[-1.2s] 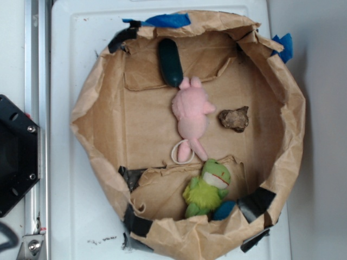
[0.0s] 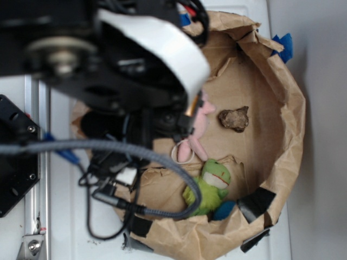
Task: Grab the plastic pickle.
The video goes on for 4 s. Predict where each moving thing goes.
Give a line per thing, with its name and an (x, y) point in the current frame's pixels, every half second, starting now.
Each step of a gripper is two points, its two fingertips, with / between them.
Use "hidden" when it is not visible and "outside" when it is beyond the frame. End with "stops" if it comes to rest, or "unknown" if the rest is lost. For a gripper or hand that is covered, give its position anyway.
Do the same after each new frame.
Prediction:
dark green plastic pickle: hidden hidden hidden hidden (170, 62) (170, 64) (169, 68) (168, 71) (182, 78)
robot's right gripper: (161, 103)/(135, 171) (194, 90)/(156, 140) (196, 76)/(164, 117) (196, 75)/(164, 117) (197, 71)/(163, 107) (184, 61)/(150, 92) (180, 69)/(157, 92) (178, 76)/(157, 99) (190, 99)/(175, 134)

